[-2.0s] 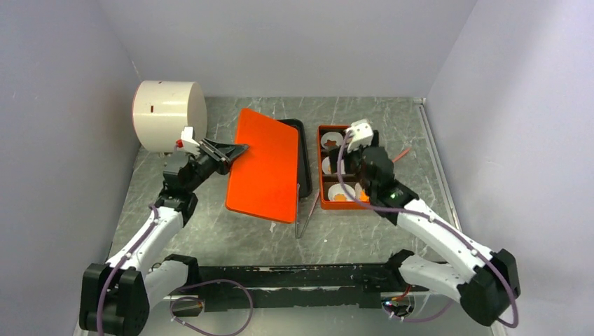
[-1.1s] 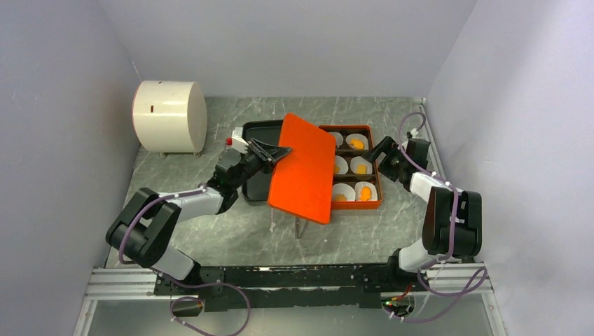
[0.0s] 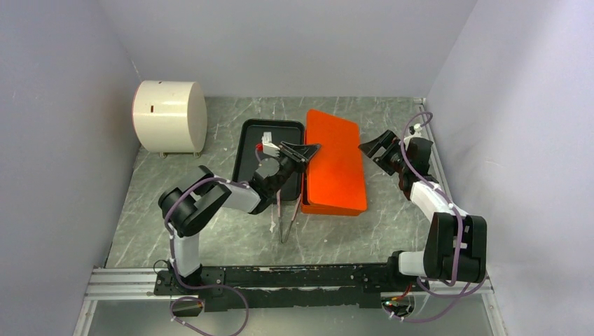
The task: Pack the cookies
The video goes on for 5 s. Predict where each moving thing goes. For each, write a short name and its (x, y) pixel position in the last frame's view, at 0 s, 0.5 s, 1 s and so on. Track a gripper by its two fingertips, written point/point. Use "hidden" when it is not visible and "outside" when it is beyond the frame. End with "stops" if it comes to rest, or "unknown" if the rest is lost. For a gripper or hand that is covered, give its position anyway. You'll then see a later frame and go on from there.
orange box lid: (335, 162) (339, 166) (339, 169) (333, 169) (327, 170) stops
robot's left gripper: (319, 147)/(320, 145) (323, 153)/(324, 152) (320, 158)/(321, 155) (310, 159)/(318, 152) (295, 160)/(307, 154) (299, 155)/(311, 150) (290, 155)/(304, 150) (277, 183)/(293, 186) (283, 193)/(295, 204) (292, 190)/(304, 200) (300, 182)/(313, 187)
robot's right gripper: (360, 146)/(374, 158) (358, 153)/(372, 165) (351, 161)/(362, 170) (348, 158)/(359, 166) (347, 152)/(359, 159) (347, 151)/(360, 158) (350, 147)/(368, 154) (351, 154)/(370, 161) stops

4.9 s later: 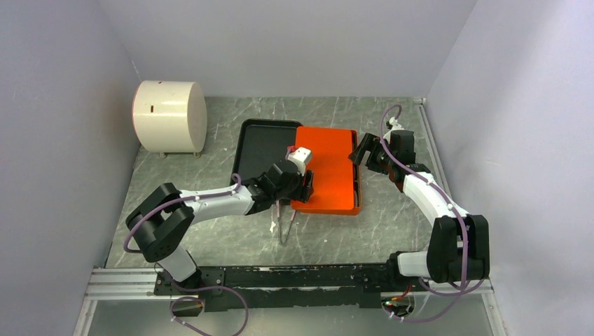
orange box lid: (324, 169) (324, 169) (329, 169) (333, 168) (334, 168) (334, 168) (334, 168) (334, 168) (335, 166) stops
robot's left gripper: (300, 184)/(313, 190) (284, 171)/(304, 173) (297, 174)/(315, 174) (304, 170)/(321, 169) (303, 167)/(321, 166) (290, 186)/(311, 193) (291, 199)/(307, 212) (300, 194)/(313, 207) (306, 193)/(317, 204) (306, 195)/(315, 205) (311, 194)/(317, 201)
robot's right gripper: (350, 156)/(368, 162) (350, 156)/(369, 162) (351, 156)/(370, 162) (353, 157)/(370, 163) (356, 160)/(372, 165) (355, 168)/(371, 173) (354, 168)/(370, 173) (352, 159)/(367, 166) stops

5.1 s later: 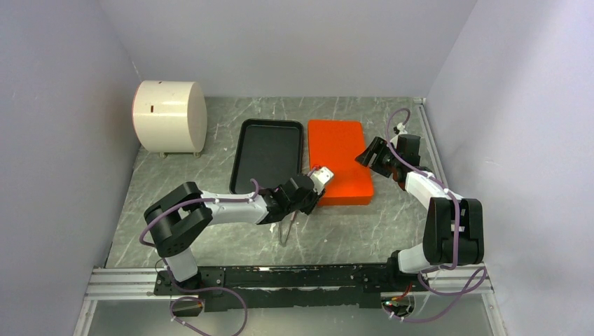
orange box lid: (340, 162) (341, 161) (341, 161) (340, 160) (336, 157) (327, 161) stops
orange box of cookies: (340, 163) (341, 162) (341, 162) (340, 162) (336, 159) (327, 163) stops
robot's left gripper: (312, 194)/(318, 200) (312, 191)/(321, 198) (312, 193)/(321, 200) (311, 193)/(321, 200) (311, 192)/(320, 198) (295, 199)/(305, 206) (295, 198)/(306, 204) (296, 197)/(307, 203) (292, 187)/(310, 195) (287, 157)/(306, 159) (290, 136)/(304, 135)
robot's right gripper: (356, 159)/(370, 165) (357, 159)/(370, 166) (365, 161)/(380, 168) (357, 146)/(373, 155) (348, 149)/(360, 155) (342, 165)/(351, 169) (343, 167)/(356, 172) (354, 182)/(364, 186) (353, 184)/(364, 188) (348, 152)/(360, 157) (343, 129)/(354, 134)

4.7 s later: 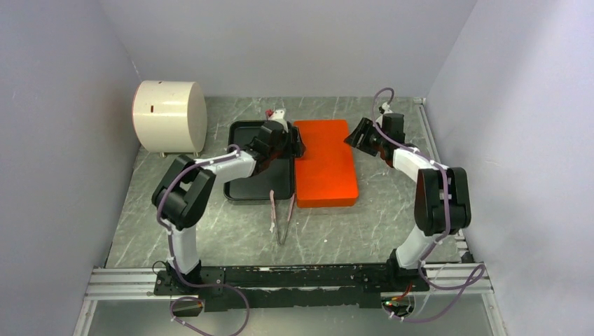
robot's left gripper: (289, 148)/(305, 148) (290, 131)/(301, 130) (293, 129)/(300, 129) (294, 136)/(301, 135) (284, 147)/(301, 147) (282, 185)/(299, 188) (287, 190)/(301, 192) (282, 194)/(298, 197) (251, 175)/(275, 177) (190, 168)/(220, 167) (177, 178)/(207, 174)
robot's right gripper: (345, 140)/(357, 146) (341, 127)/(351, 132) (340, 126)/(347, 130) (343, 130)/(349, 133) (351, 138)/(363, 142) (352, 169)/(365, 172) (353, 186)/(363, 188) (349, 188)/(358, 189) (366, 167)/(388, 172) (390, 165)/(420, 172) (394, 168)/(424, 176)

